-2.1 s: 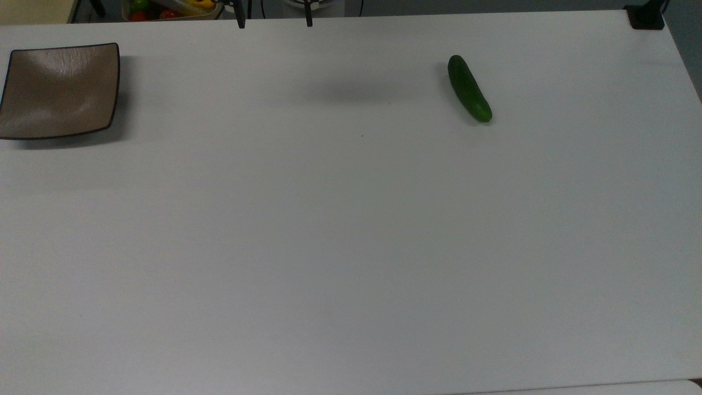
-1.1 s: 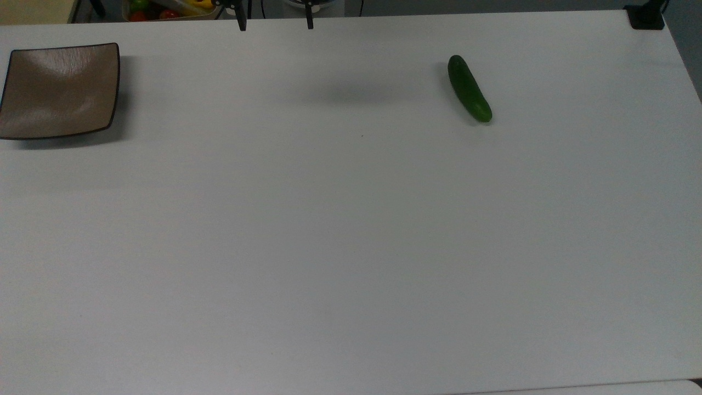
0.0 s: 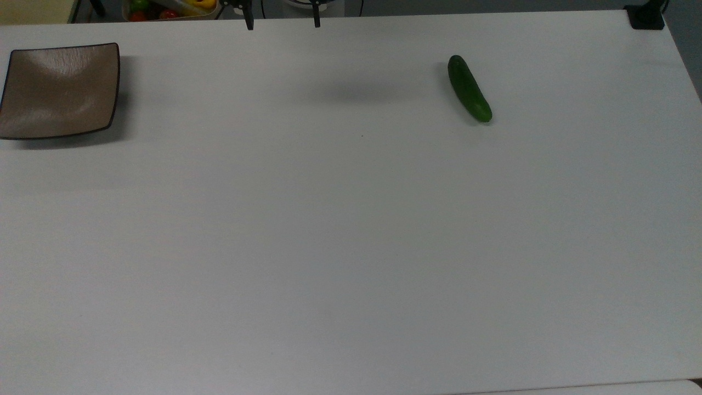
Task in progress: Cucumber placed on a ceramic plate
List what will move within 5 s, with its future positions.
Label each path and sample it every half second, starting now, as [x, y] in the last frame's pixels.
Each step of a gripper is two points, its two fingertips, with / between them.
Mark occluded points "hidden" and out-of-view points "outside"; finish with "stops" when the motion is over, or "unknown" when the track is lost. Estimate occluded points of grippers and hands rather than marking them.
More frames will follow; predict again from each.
green cucumber: [468, 89] [468, 89] [468, 89] [468, 89] [468, 89] [468, 89] [468, 89] [468, 89] [474, 88] [470, 83] [437, 46]
gripper: [267, 47]/[322, 40] [284, 42]/[337, 34] [357, 37]/[409, 23] [417, 33]/[465, 18] [467, 45]/[511, 33] [473, 91]/[515, 81] [472, 94]/[510, 84] [464, 95]/[500, 86] [472, 95]/[489, 91] [467, 93]/[485, 88] [428, 58]/[449, 53]

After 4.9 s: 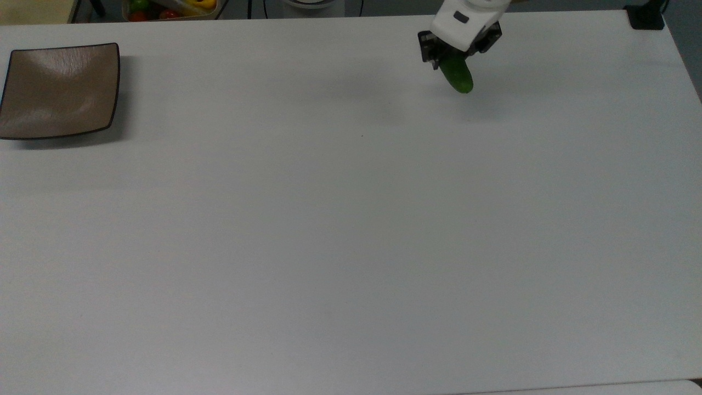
green cucumber: [450, 56] [388, 9] [315, 2] [219, 1] [130, 39] [85, 77] [72, 96] [68, 101] [59, 103] [63, 102] [65, 101]
gripper: [440, 68]/[460, 63] [377, 32]/[399, 26] [314, 32]/[337, 27] [222, 40]/[246, 36] [147, 87]/[170, 86] [111, 119]/[132, 118] [102, 132]/[122, 131] [90, 131]/[120, 130] [70, 124]/[115, 123] [66, 69]/[113, 73] [135, 4]/[186, 11]

